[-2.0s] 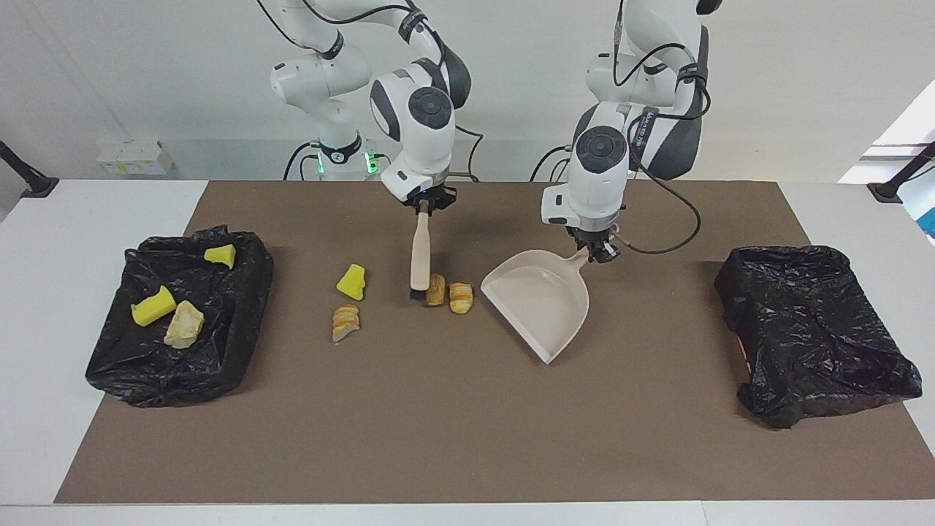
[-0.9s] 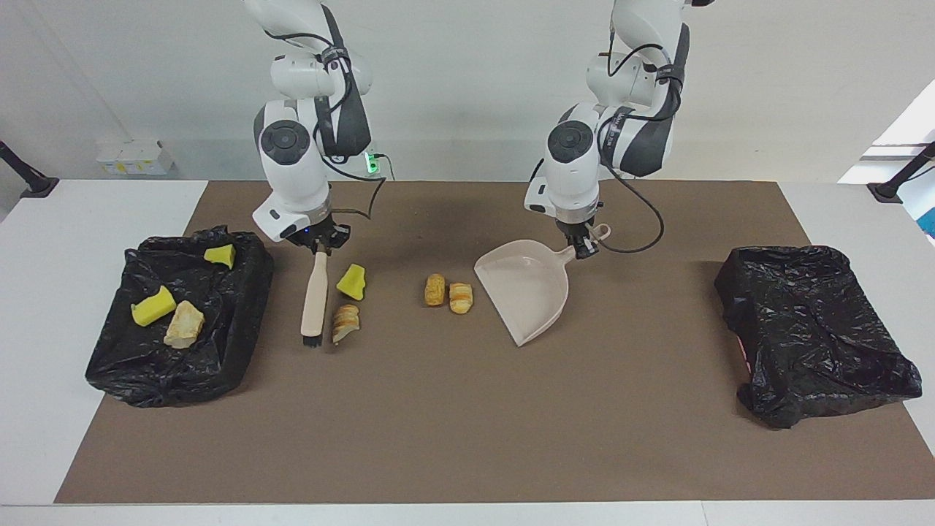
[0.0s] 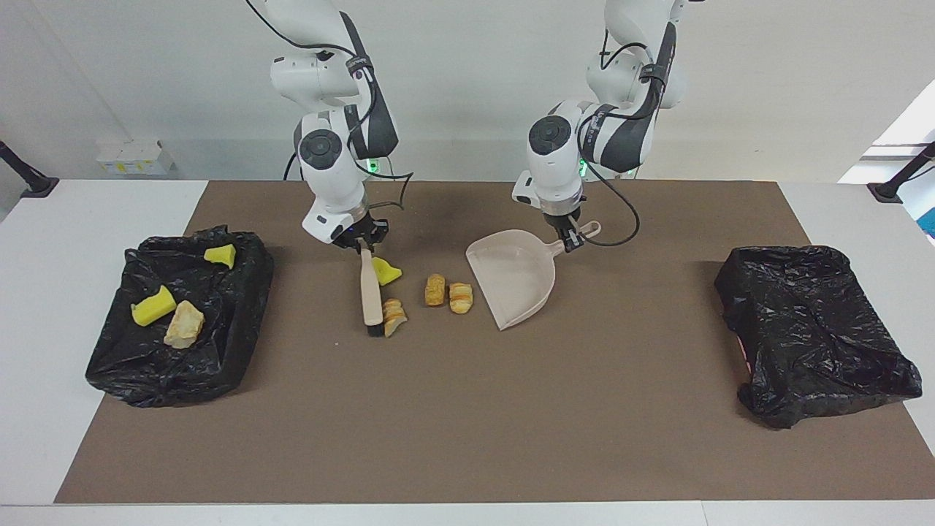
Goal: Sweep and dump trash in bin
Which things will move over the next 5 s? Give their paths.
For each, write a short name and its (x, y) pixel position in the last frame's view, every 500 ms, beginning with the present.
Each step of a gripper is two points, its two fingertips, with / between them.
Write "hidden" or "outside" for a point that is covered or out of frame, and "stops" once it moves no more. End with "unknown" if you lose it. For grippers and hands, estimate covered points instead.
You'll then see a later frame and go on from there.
beige hand brush: (371, 288) (431, 285) (460, 275) (474, 261) (435, 256) (386, 247) (378, 246) (443, 247) (468, 246) (458, 245) (461, 241)
beige dustpan: (516, 273) (517, 270) (517, 270) (517, 270) (517, 270) (519, 267) (519, 267) (519, 267) (522, 268) (526, 268) (585, 253)
yellow sponge piece: (384, 270) (406, 267) (408, 267) (408, 267) (408, 267) (408, 267) (408, 267) (471, 257) (506, 253) (513, 253) (567, 238)
croissant piece: (393, 317) (453, 311) (484, 307) (507, 301) (505, 299) (501, 297) (501, 297) (501, 297) (506, 297) (512, 298) (569, 283)
brown bread roll: (435, 289) (450, 277) (486, 269) (529, 254) (529, 254) (529, 254) (529, 254) (529, 254) (533, 254) (540, 254) (598, 240)
striped golden pastry: (460, 298) (472, 295) (504, 288) (530, 281) (530, 280) (527, 279) (527, 279) (527, 279) (530, 281) (536, 282) (595, 268)
robot's left gripper: (564, 242)/(569, 251) (565, 239)/(571, 249) (565, 239)/(571, 249) (566, 239)/(571, 249) (568, 242)/(572, 251) (567, 242)/(571, 252) (567, 243)/(571, 252) (567, 242)/(571, 252) (568, 242)/(572, 252) (606, 239)/(611, 249) (724, 201)/(731, 211)
robot's right gripper: (361, 252)/(372, 250) (422, 247)/(432, 245) (468, 233)/(478, 230) (450, 220)/(460, 218) (391, 210)/(402, 210) (374, 204)/(384, 205) (390, 212)/(400, 211) (454, 213)/(463, 211) (471, 211)/(480, 209) (432, 205)/(442, 203) (463, 199)/(473, 199)

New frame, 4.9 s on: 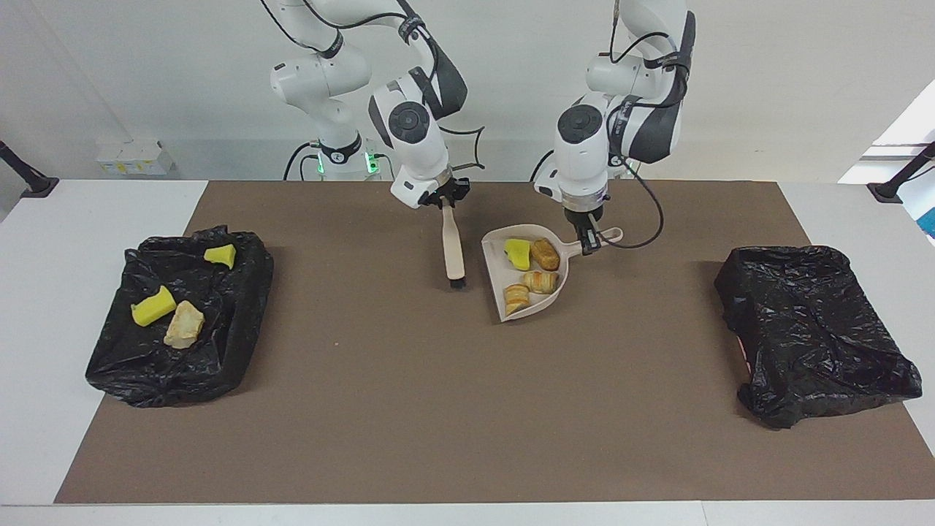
beige hand brush: (453, 244) (480, 232) stops
beige dustpan: (530, 267) (721, 217) (823, 216) (892, 222) (924, 226) (932, 234) (931, 242) (912, 250) (841, 257) (714, 282) (638, 311)
yellow sponge piece: (517, 253) (693, 202) (795, 200) (867, 206) (875, 210) (846, 250) (827, 281) stops
croissant piece: (516, 298) (702, 246) (819, 251) (898, 259) (853, 302) (794, 318) (774, 313) stops
brown bread roll: (544, 254) (734, 204) (840, 199) (910, 198) (919, 207) (837, 259) (773, 291) (766, 281) stops
striped golden pastry: (541, 282) (732, 234) (846, 232) (917, 235) (917, 241) (846, 301) (791, 349) stops
robot's left gripper: (685, 207)/(691, 218) (825, 183)/(835, 193) (917, 178)/(931, 189) outside outside outside outside outside (865, 208)/(882, 216) (728, 213)/(747, 217) (640, 243)/(657, 247)
robot's right gripper: (449, 202)/(459, 200) (475, 201)/(484, 200) (450, 191)/(486, 191) (399, 193)/(442, 192) (297, 204)/(346, 197) (227, 206)/(279, 201) (227, 181)/(280, 181) stops

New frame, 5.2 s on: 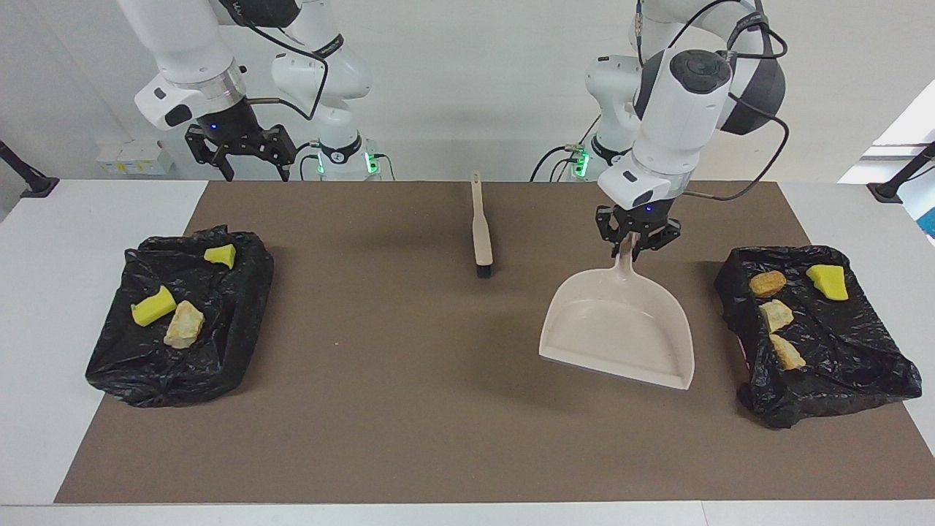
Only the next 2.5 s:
beige dustpan: (618, 321) (542, 352) (524, 359) (507, 367) (500, 373) (498, 373)
robot's left gripper: (618, 254)/(634, 258) (531, 289)/(546, 290) (499, 303)/(513, 303) (481, 313)/(496, 312) (483, 296)/(526, 299) (594, 251)/(645, 255)

